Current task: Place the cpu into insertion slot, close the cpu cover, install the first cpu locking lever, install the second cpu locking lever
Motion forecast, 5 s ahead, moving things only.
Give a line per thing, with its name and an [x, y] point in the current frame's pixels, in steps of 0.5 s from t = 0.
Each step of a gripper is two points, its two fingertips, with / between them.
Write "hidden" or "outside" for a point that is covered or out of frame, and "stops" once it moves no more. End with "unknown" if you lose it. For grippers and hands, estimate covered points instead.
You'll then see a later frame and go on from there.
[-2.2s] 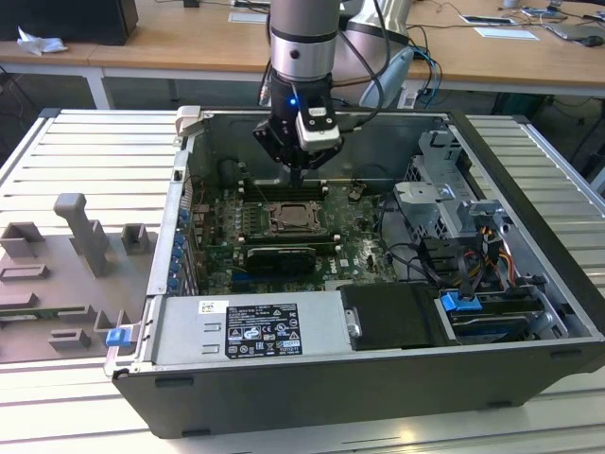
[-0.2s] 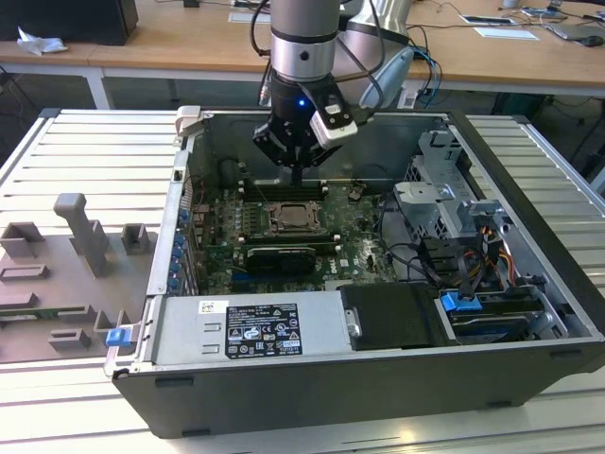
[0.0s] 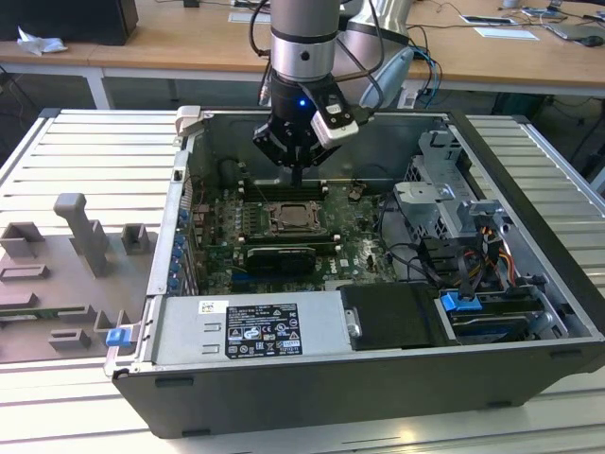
first cpu locking lever: [260, 191] [260, 191] [260, 191] [260, 191] [260, 191] [260, 191] [260, 191] [260, 191] [266, 191] [273, 192] [279, 192]
gripper: [297, 188]/[297, 188] [291, 188]/[290, 188] [277, 188]/[276, 188] [265, 189]/[265, 189] [254, 191]/[254, 191] [245, 193]/[245, 193] [244, 192]/[243, 192] [244, 189]/[243, 189] [244, 188]/[243, 188] [252, 187]/[252, 187] [267, 188]/[267, 188]

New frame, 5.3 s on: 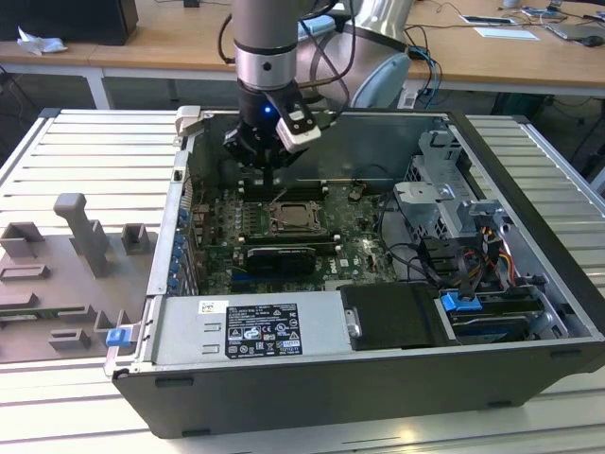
first cpu locking lever: [283, 192] [285, 193] [287, 193] [289, 194] [289, 194] [290, 195] [290, 197] [291, 199] stops
gripper: [272, 189]/[271, 189] [283, 190]/[283, 190] [286, 190]/[285, 190] [291, 192]/[290, 192] [292, 193]/[291, 193] [295, 193]/[295, 193] [299, 193]/[299, 193] [301, 195]/[301, 195] [304, 198]/[304, 198] stops

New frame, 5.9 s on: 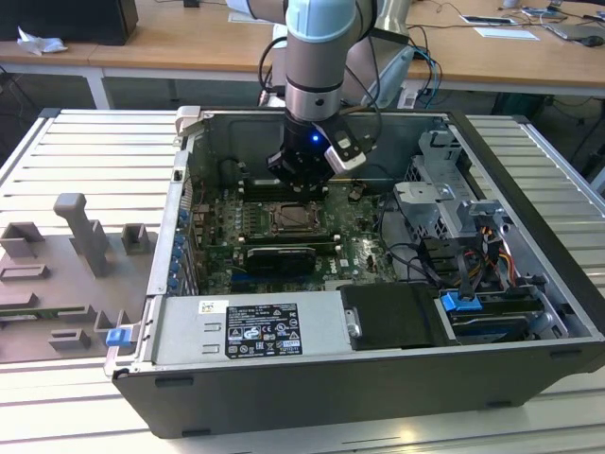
gripper: [304, 202]/[304, 202] [305, 199]/[304, 199] [305, 198]/[304, 198] [305, 199]/[305, 199] [305, 199]/[305, 199] [305, 201]/[305, 201] [306, 202]/[305, 202] [306, 203]/[305, 203] [306, 197]/[306, 197] [307, 189]/[307, 189] [308, 195]/[308, 195]

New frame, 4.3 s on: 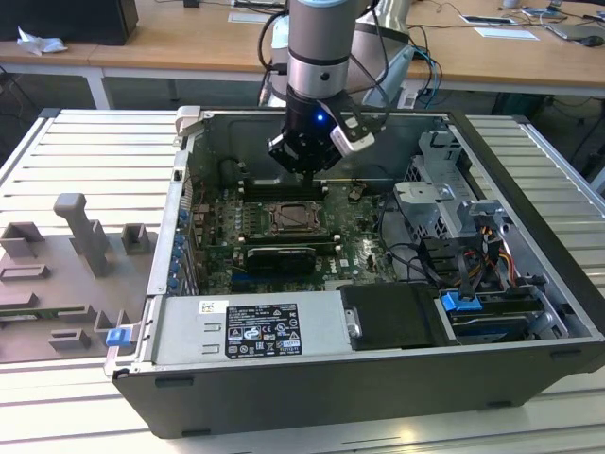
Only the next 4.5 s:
gripper: [307, 191]/[307, 191] [308, 192]/[307, 192] [308, 198]/[308, 198] [309, 205]/[309, 205] [309, 208]/[309, 208] [311, 218]/[310, 218] [309, 224]/[309, 224] [300, 226]/[299, 226] [290, 227]/[290, 227] [288, 232]/[288, 232]

